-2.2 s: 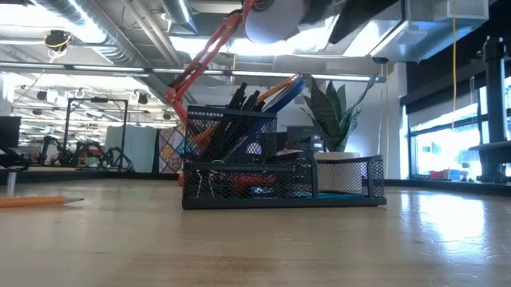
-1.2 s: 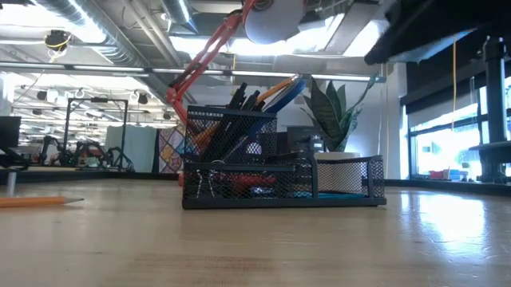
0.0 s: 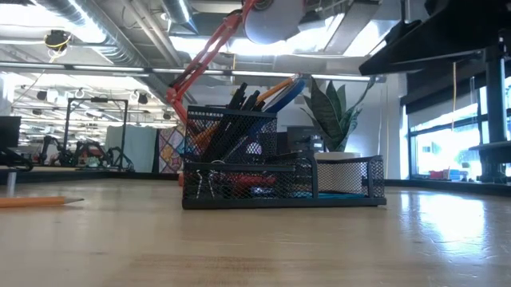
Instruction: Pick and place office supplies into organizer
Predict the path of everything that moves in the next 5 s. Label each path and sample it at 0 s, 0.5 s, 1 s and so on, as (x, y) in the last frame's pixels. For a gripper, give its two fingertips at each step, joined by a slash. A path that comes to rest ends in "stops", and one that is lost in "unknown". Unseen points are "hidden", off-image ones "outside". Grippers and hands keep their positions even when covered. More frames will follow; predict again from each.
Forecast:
yellow pencil: (29, 202) (29, 202) (29, 202) (29, 202) (29, 202) (47, 168) (69, 126) (91, 84) (113, 30) (174, 10) (201, 14)
robot's left gripper: outside outside outside outside outside outside outside outside (22, 80)/(21, 80) (145, 43)/(145, 43) (184, 12)/(183, 13)
robot's right gripper: (384, 49)/(362, 62) (386, 45)/(361, 59) (386, 45)/(361, 59) (386, 45)/(361, 59) (386, 45)/(361, 59) (386, 46)/(361, 58) (386, 46)/(360, 58) (385, 44)/(361, 59) (376, 14)/(357, 45) (380, 12)/(359, 45) (382, 19)/(360, 49)

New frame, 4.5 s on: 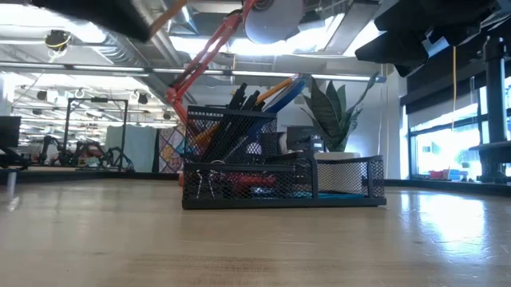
yellow pencil: (174, 10) (201, 14) (228, 18) (228, 26) (211, 37) (194, 49) (194, 64) (195, 84) (201, 98) (209, 105) (215, 112)
robot's left gripper: (145, 43)/(145, 43) (184, 12)/(183, 13) outside outside outside outside/(178, 0) (182, 7)/(181, 8) (192, 29)/(191, 30) (204, 44)/(203, 44) (219, 62)/(216, 64) (233, 63)/(230, 65)
robot's right gripper: (380, 12)/(359, 45) (382, 19)/(360, 49) (383, 22)/(359, 48) (383, 23)/(360, 49) (382, 21)/(359, 47) (351, 39)/(339, 59) (346, 42)/(336, 62) (346, 43)/(336, 62) (347, 45)/(337, 64) stops

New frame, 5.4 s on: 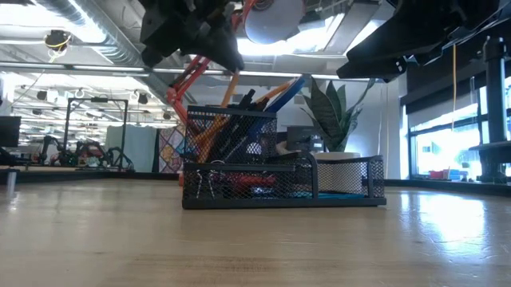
robot's left gripper: (241, 67)/(238, 69) (243, 68)/(240, 70) (243, 67)/(240, 69) (243, 65)/(239, 68) (255, 57)/(239, 70) (282, 28)/(260, 52) outside/(268, 3) (216, 19)/(222, 16) (171, 74)/(180, 66) (162, 80)/(170, 72) (162, 81)/(170, 73)
robot's right gripper: (349, 48)/(338, 66) (349, 48)/(338, 66) (349, 48)/(338, 66) (349, 48)/(338, 66) (349, 48)/(338, 66) (349, 48)/(338, 66) (348, 47)/(337, 65) (329, 35)/(327, 48) (307, 42)/(309, 58) (298, 49)/(300, 72) (297, 62)/(299, 84)

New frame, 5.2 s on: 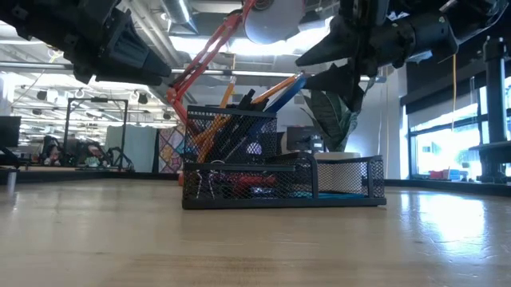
yellow pencil: (216, 124) (216, 124) (216, 124) (216, 124) (210, 123) (200, 121) stops
yellow pencil: (245, 108) (245, 108) (245, 108) (245, 107) (240, 100) (232, 88) (228, 102) (226, 102) (224, 102) (222, 106) (221, 109)
black mesh desk organizer: (273, 166) (273, 166) (273, 166) (273, 166) (268, 166) (259, 166) (245, 166) stops
robot's right gripper: (296, 57)/(298, 79) (298, 56)/(298, 70) (297, 59)/(297, 72) (295, 60)/(295, 63) (289, 31)/(289, 34) (277, 28)/(277, 30) (277, 46)/(276, 48) (274, 32)/(274, 34) (266, 47)/(266, 49) (263, 62)/(261, 65) (296, 15)/(289, 29)

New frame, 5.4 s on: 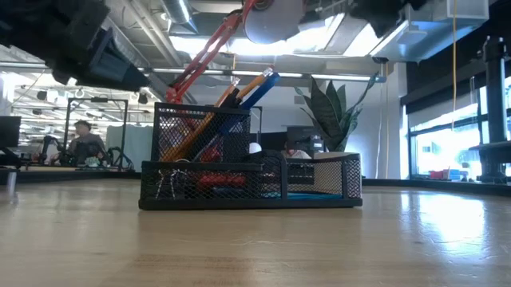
robot's left gripper: (144, 88)/(151, 84) (140, 77)/(148, 76) (183, 57)/(188, 54) (143, 58)/(147, 51) (134, 63)/(136, 55) (136, 81)/(138, 73) stops
robot's right gripper: outside (397, 23)/(384, 38) (394, 37)/(385, 47) (387, 46)/(381, 54) (383, 50)/(379, 58) (382, 53)/(378, 61) (381, 72)/(382, 77) (396, 72)/(398, 76) stops

